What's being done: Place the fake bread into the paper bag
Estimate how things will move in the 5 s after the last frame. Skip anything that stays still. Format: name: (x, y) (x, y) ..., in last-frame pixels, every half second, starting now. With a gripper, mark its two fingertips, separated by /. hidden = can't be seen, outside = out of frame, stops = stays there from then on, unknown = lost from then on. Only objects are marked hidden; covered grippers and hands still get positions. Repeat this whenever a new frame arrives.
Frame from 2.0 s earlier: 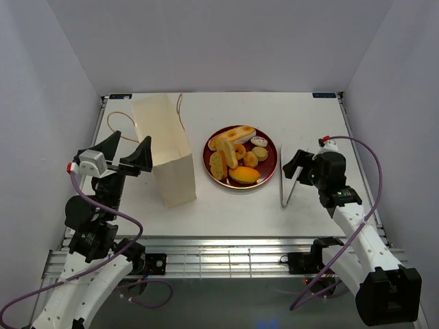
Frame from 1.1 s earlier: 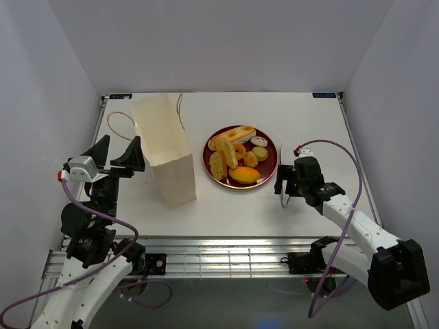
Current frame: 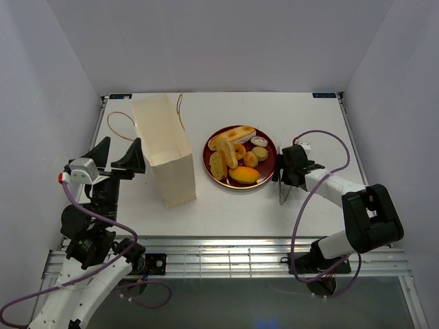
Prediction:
metal tongs: (289, 175) (289, 175) (289, 175) (289, 175) (288, 175) (287, 174) (291, 172) (294, 160) (294, 157) (274, 152) (255, 153)
robot's left gripper: (109, 135)/(139, 136) (111, 135)/(140, 136) (111, 135)/(141, 136) (112, 135)/(142, 136) (113, 134)/(142, 136) (113, 134)/(142, 136) (113, 134)/(143, 137) (114, 135)/(143, 137) (111, 136)/(141, 137) (102, 139)/(132, 137) (100, 140)/(130, 137)
robot's right gripper: (278, 177)/(299, 181) (278, 175)/(300, 180) (279, 173)/(298, 178) (280, 173)/(297, 177) (278, 173)/(297, 178) (280, 174)/(295, 178) (284, 176)/(299, 179) (288, 166)/(303, 169) (287, 161)/(303, 162) (269, 155)/(284, 152) (249, 157)/(264, 153)

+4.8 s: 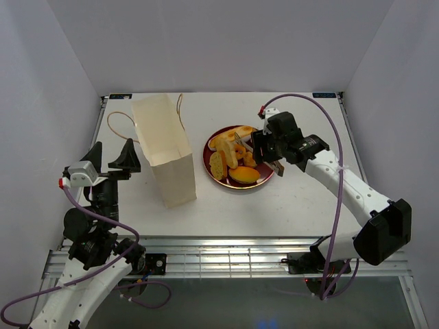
metal tongs: (259, 153) (248, 154) (247, 156) (248, 155) (256, 148) (256, 125) (246, 112) (227, 114) (208, 120) (195, 123) (190, 123)
large flat bread slice: (228, 153) (228, 153) (228, 153) (228, 151) (234, 142) (226, 113) (205, 100) (180, 104) (164, 114) (161, 140) (163, 152)
robot's right gripper: (254, 156)/(268, 152) (243, 159)/(256, 155) (242, 161)/(253, 158) (245, 159)/(251, 157) (251, 151)/(257, 150) (252, 128)/(259, 125) (240, 117)/(247, 113) (221, 121)/(228, 115) (199, 127)/(205, 122) (190, 132)/(198, 126) (186, 133)/(196, 125)

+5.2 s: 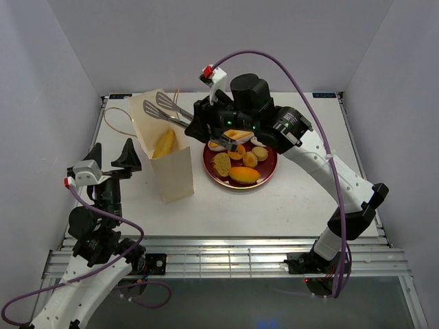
metal tongs: (188, 122) (208, 117) (244, 128) (271, 147) (275, 156) (271, 158) (271, 153) (267, 138) (259, 117) (212, 135) (196, 143)
white sprinkled pastry: (259, 141) (259, 141) (259, 141) (259, 141) (259, 141) (259, 141) (260, 137) (251, 117) (235, 89) (175, 112) (163, 132)
robot's right gripper: (184, 132)/(194, 123) (202, 126)/(213, 117) (235, 132)/(251, 126) (271, 153)/(287, 153) (267, 157)/(282, 157) (264, 160)/(279, 160) (265, 156)/(276, 156) (268, 140)/(279, 139) (254, 121)/(265, 117) (209, 146)/(218, 137) (192, 156)/(203, 145)

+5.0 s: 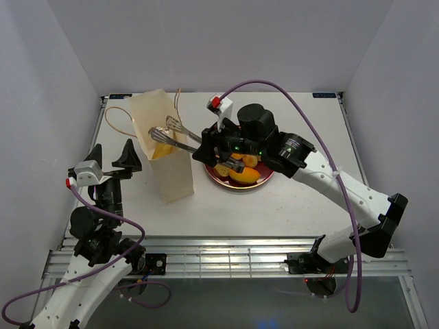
metal tongs: (195, 144) (204, 140) (230, 134) (253, 145) (266, 164) (264, 172) (264, 173) (264, 164) (262, 145) (248, 134) (224, 135)
small golden bun: (250, 160) (250, 160) (250, 160) (250, 160) (250, 160) (250, 160) (249, 160) (247, 149) (237, 126) (212, 116) (185, 126)
robot's right gripper: (192, 156)/(202, 146) (190, 152)/(201, 140) (218, 141)/(232, 130) (245, 151)/(260, 145) (258, 167)/(273, 165) (256, 176)/(270, 174) (258, 176)/(266, 174) (259, 168)/(266, 166) (255, 149)/(262, 147) (244, 139)/(250, 134) (211, 154)/(215, 146)

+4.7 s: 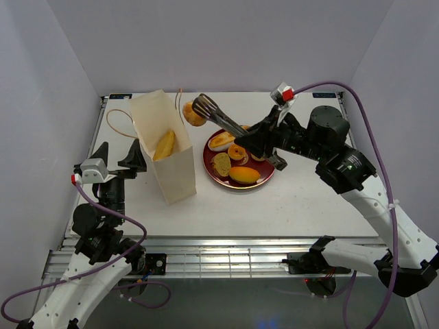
metal tongs: (237, 131) (213, 138) (205, 139) (221, 138) (247, 152) (268, 161) (271, 165) (269, 166) (269, 167) (267, 156) (250, 148)
small golden bun: (195, 114) (177, 137) hidden hidden hidden hidden hidden hidden hidden hidden hidden
small round bread slice: (259, 154) (259, 154) (259, 154) hidden hidden (259, 154) (259, 154) (259, 154) (258, 153) (249, 138) (220, 127)
robot's right gripper: (234, 140)/(239, 133) (204, 155)/(209, 147) (199, 152)/(207, 141) (215, 149)/(224, 137) (239, 159)/(252, 153) (266, 162)/(280, 161) (265, 167)/(281, 166) (263, 170)/(278, 169) (264, 170)/(275, 169) (262, 157)/(273, 156) (245, 153)/(254, 149)

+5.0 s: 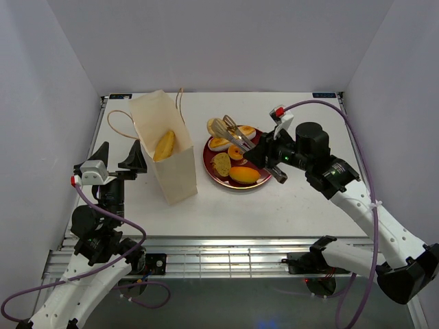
metal tongs: (249, 148) (228, 154) (211, 154) (205, 146) (215, 141) (243, 142) (259, 143) (268, 144) (264, 152) (263, 153) (259, 154)
small round bread slice: (217, 127) (191, 137) (173, 145) (171, 147) hidden hidden hidden hidden hidden hidden hidden
robot's right gripper: (243, 155)/(252, 149) (222, 168)/(228, 158) (208, 163)/(215, 153) (200, 160)/(211, 145) (210, 155)/(221, 140) (235, 151)/(250, 142) (249, 146)/(266, 143) (260, 144)/(274, 147) (257, 151)/(268, 158) (257, 152)/(267, 159) (255, 150)/(265, 157)

